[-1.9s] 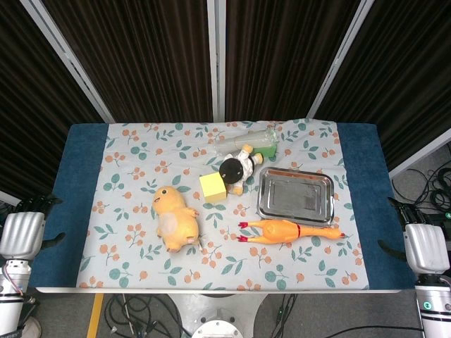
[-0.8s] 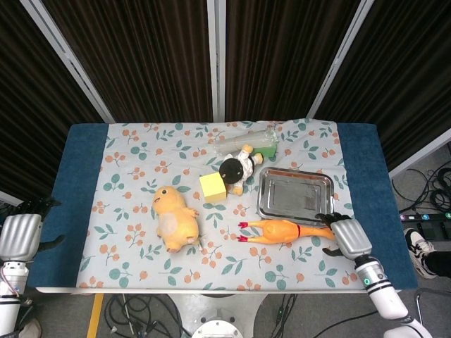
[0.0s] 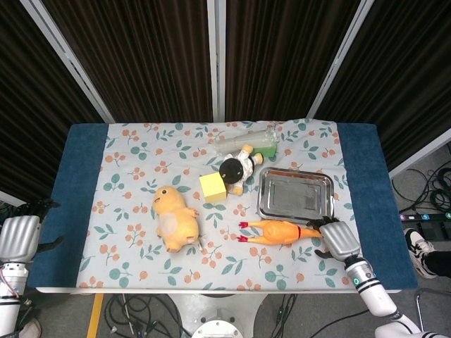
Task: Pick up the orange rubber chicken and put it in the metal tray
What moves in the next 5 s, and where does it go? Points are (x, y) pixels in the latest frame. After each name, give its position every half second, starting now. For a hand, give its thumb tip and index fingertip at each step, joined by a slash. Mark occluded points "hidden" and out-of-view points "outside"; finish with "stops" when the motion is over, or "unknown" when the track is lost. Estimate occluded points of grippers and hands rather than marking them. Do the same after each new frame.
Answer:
orange rubber chicken: (288, 232) (287, 233) (286, 235) (287, 226) (271, 204) (244, 188) (220, 181) (211, 177) (206, 178) stops
left robot hand: (63, 238)/(60, 205) (63, 239)/(60, 205) (63, 239)/(59, 207) (66, 232)/(64, 199) (93, 210)/(93, 171) (139, 195)/(142, 154) (173, 195)/(184, 153) (184, 200)/(197, 162) (190, 197)/(199, 163) (190, 192)/(193, 166) (188, 186)/(187, 160)
right robot hand: (315, 251)/(307, 224) (311, 248)/(303, 225) (308, 244)/(303, 226) (309, 233)/(304, 217) (298, 210)/(291, 194) (274, 191)/(261, 175) (248, 182)/(233, 163) (229, 182)/(220, 158) (226, 182)/(215, 160) (227, 183)/(213, 165) (226, 185)/(212, 169)

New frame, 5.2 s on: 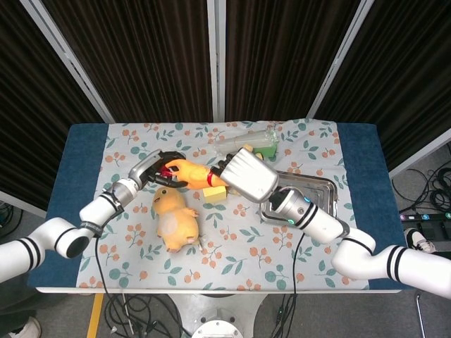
orange rubber chicken: (205, 176) (205, 173) (200, 177) (194, 180) (191, 179) (193, 178) (213, 174) (264, 180) (302, 193) (296, 199) (299, 201)
left robot hand: (187, 184)/(185, 158) (182, 188)/(187, 154) (178, 194)/(187, 152) (182, 197)/(191, 160) (182, 189)/(185, 166) (178, 185)/(181, 162) (170, 191)/(174, 152) (156, 192)/(160, 152) (150, 190)/(151, 150) stops
right robot hand: (225, 186)/(211, 170) (225, 181)/(214, 159) (223, 182)/(209, 162) (218, 183)/(201, 165) (215, 185)/(198, 169) (216, 187)/(203, 174) (236, 182)/(231, 163) (289, 190)/(289, 175) (321, 205)/(323, 192) (314, 211)/(316, 199) (316, 214)/(318, 201)

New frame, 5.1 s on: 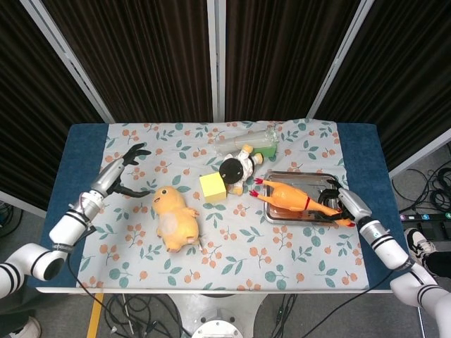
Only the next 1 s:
left robot hand: (150, 192)/(151, 153) (142, 192)/(143, 152) (110, 199)/(110, 157)
right robot hand: (316, 215)/(319, 201) (331, 210)/(332, 168) (358, 220)/(365, 174)

